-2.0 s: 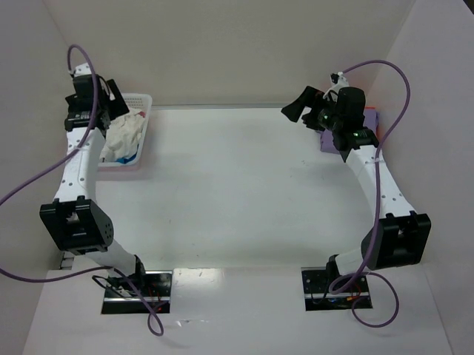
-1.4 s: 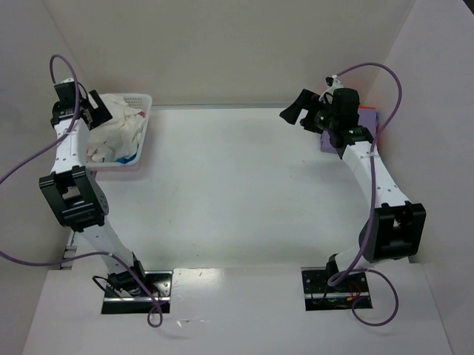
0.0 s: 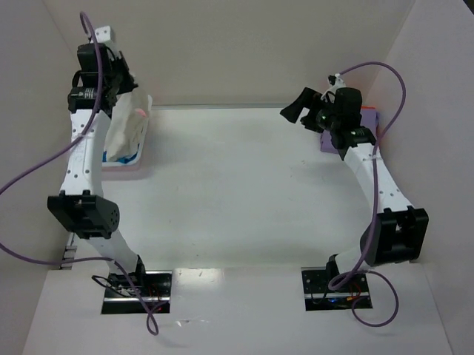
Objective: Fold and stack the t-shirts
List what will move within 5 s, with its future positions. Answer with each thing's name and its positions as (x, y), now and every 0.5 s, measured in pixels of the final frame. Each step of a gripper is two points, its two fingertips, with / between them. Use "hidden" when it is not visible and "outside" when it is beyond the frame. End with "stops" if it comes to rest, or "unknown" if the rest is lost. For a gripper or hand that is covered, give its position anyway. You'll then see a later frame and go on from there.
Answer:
white t-shirt: (120, 123) (195, 137) (201, 138) (203, 135) (214, 130) (226, 126) (247, 129) (228, 114) (218, 147) (246, 170) (259, 178)
robot's left gripper: (133, 78)/(133, 78) (214, 86)/(214, 86) (233, 88)/(233, 88) (233, 84)/(233, 84) (231, 80)/(231, 80) (212, 58)/(212, 58) (216, 48)/(216, 48) (188, 32)/(188, 32) (147, 27)/(147, 27) (222, 59)/(222, 59) (258, 96)/(258, 96)
robot's right gripper: (282, 111)/(300, 118) (284, 117)/(300, 121) (242, 137)/(257, 133) (225, 133)/(245, 127) (227, 143)/(239, 139) (268, 115)/(268, 115) (297, 104)/(297, 104) (290, 87)/(290, 87) (285, 82)/(285, 82) (293, 127)/(293, 127) (321, 149)/(321, 149)

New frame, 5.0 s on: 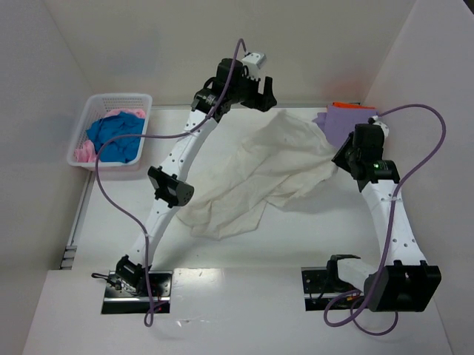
white t-shirt: (259, 177) (256, 189) (256, 189) (256, 189) (256, 189) (256, 189) (260, 187) (270, 181) (268, 185) stops
robot's left gripper: (257, 95)/(275, 102) (197, 99)/(223, 102) (164, 131)/(191, 131) (158, 158)/(183, 154) (154, 161)/(178, 156) (152, 164)/(176, 159) (148, 169)/(172, 163) (155, 180)/(178, 175) (161, 188)/(183, 182) (165, 189)/(184, 183) (173, 183)/(185, 179)
robot's right gripper: (336, 156)/(341, 160) (326, 142)/(346, 154) (306, 120)/(326, 128) (282, 119)/(301, 124) (278, 136)/(295, 139) (276, 138)/(289, 140) (284, 137)/(284, 137) (298, 100)/(298, 100) (298, 120)/(298, 120) stops

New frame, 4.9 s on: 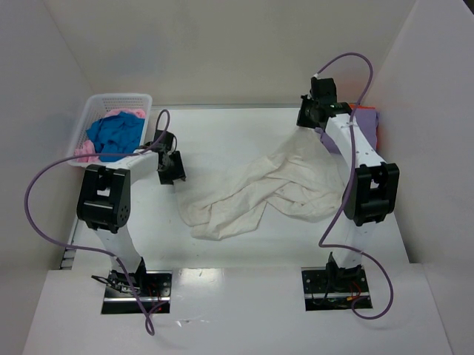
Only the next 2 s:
white t-shirt: (268, 185) (265, 182) (254, 170) (243, 158) (237, 152)
robot's left gripper: (173, 183)/(184, 179) (176, 171)/(176, 171) (142, 71)/(142, 71) (93, 74)/(93, 74) (59, 102)/(59, 102)
robot's right gripper: (300, 123)/(300, 123) (306, 121)/(306, 121) (339, 57)/(339, 57) (388, 60)/(388, 60) (406, 79)/(406, 79)

